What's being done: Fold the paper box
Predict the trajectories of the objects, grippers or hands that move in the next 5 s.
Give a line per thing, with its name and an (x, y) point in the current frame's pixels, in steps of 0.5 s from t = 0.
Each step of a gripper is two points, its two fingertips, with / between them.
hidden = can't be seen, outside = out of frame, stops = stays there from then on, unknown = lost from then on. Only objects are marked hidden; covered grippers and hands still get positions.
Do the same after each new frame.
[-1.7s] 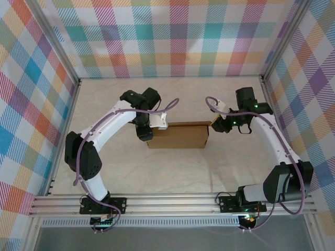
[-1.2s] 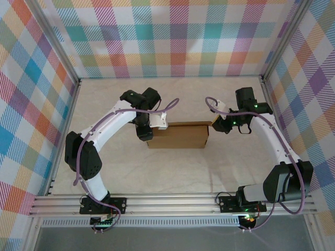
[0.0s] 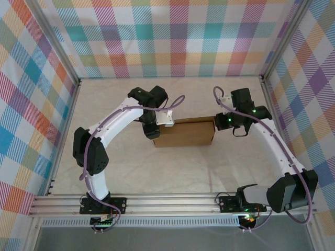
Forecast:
brown cardboard box: (184, 132) (186, 130) (186, 129) (185, 129) (185, 128) (184, 128) (183, 128) (182, 128) (179, 128) (175, 129) (175, 128)
robot's left gripper: (152, 129)/(154, 136) (155, 128)/(157, 135) (156, 127)/(158, 135) (155, 127)/(157, 134) (155, 126)/(157, 133) (154, 126)/(156, 133) (154, 126)/(156, 133) (153, 126)/(156, 133) (154, 121)/(159, 136) (154, 112)/(163, 128) (135, 109)/(150, 119)
robot's right gripper: (216, 122)/(216, 122) (217, 119)/(218, 119) (217, 120)/(217, 120) (215, 117)/(215, 117) (215, 117)/(215, 117) (213, 118)/(214, 118) (213, 118)/(213, 117) (212, 116)/(212, 116) (210, 116)/(211, 116) (205, 115)/(205, 115) (203, 113)/(204, 113)

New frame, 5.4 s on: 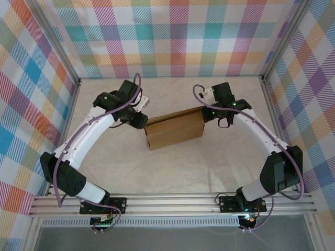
robot's left gripper: (134, 118)/(143, 123) (138, 124)/(141, 125) (142, 122)/(142, 122) (144, 116)/(144, 116) (146, 114)/(146, 114) (147, 113)/(147, 113) (146, 113)/(146, 113) (143, 115)/(143, 115) (143, 115)/(143, 115) (145, 115)/(145, 115) (147, 114)/(147, 114)

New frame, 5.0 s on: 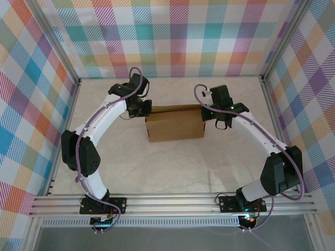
brown cardboard box: (175, 123) (177, 125) (177, 125) (177, 125) (178, 128) (180, 135) (180, 136) (181, 128) (181, 126) (179, 128) (180, 129)
robot's left gripper: (147, 114)/(147, 114) (149, 117)/(149, 117) (149, 117)/(149, 117) (148, 118)/(148, 118) (149, 118)/(149, 118) (151, 125)/(151, 125) (151, 124)/(151, 124) (153, 116)/(154, 116) (151, 115)/(157, 114) (149, 119)/(153, 119) (150, 122)/(150, 122)
robot's right gripper: (204, 111)/(204, 111) (206, 110)/(206, 110) (206, 110)/(206, 110) (206, 110)/(206, 110) (206, 110)/(206, 110) (207, 116)/(207, 116) (206, 117)/(207, 117) (210, 114)/(210, 114) stops

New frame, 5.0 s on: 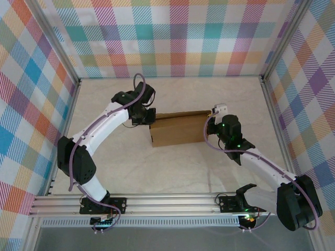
robot's left gripper: (150, 122)/(150, 122) (149, 123)/(149, 123) (150, 124)/(150, 124) (145, 125)/(154, 126) (143, 121)/(155, 120) (144, 113)/(153, 110) (148, 120)/(154, 118) stops
robot's right gripper: (210, 116)/(210, 115) (210, 116)/(210, 116) (210, 117)/(211, 117) (211, 116)/(211, 116) (211, 116)/(211, 116) (211, 117)/(211, 116) (211, 117)/(211, 117) (210, 118)/(214, 117) (207, 121)/(219, 119) (204, 125)/(219, 121) (208, 106)/(224, 108)

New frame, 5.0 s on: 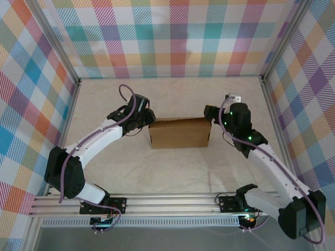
brown cardboard box: (180, 133) (180, 133) (181, 147) (182, 163) (182, 178) (182, 177) (183, 166) (184, 154) (184, 152) (182, 150) (184, 135)
robot's left gripper: (148, 119)/(152, 117) (148, 119)/(152, 118) (148, 125)/(152, 124) (143, 134)/(151, 131) (160, 160)/(169, 161) (161, 164)/(170, 166) (167, 140)/(177, 142) (148, 134)/(160, 133) (145, 124)/(159, 121) (158, 128)/(166, 125) (158, 137)/(166, 134)
robot's right gripper: (208, 107)/(224, 108) (207, 116)/(216, 119) (207, 123)/(214, 124) (204, 130)/(217, 133) (191, 151)/(201, 152) (191, 163)/(200, 166) (190, 150)/(200, 153) (189, 130)/(200, 133) (192, 140)/(202, 141) (187, 169)/(197, 172) (190, 129)/(199, 134)

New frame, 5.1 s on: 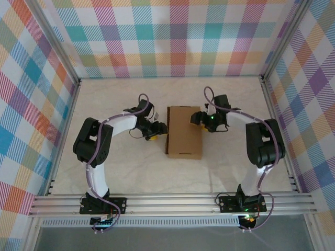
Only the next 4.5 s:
brown cardboard box: (184, 132) (192, 138) (191, 139) (191, 140) (190, 140) (188, 140) (188, 140) (189, 140) (190, 139) (191, 138)
robot's left gripper: (158, 138)/(167, 134) (161, 141)/(173, 136) (163, 141)/(172, 138) (160, 142)/(171, 137) (169, 157)/(176, 154) (167, 157)/(176, 154) (167, 159)/(176, 156) (172, 161)/(177, 159) (177, 160)/(179, 158) (176, 159)/(182, 157)
robot's right gripper: (190, 123)/(200, 128) (194, 129)/(205, 134) (195, 129)/(207, 134) (196, 130)/(208, 135) (196, 146)/(207, 152) (195, 147)/(205, 152) (195, 147)/(205, 152) (196, 146)/(205, 152) (196, 144)/(206, 151) (199, 143)/(209, 151)

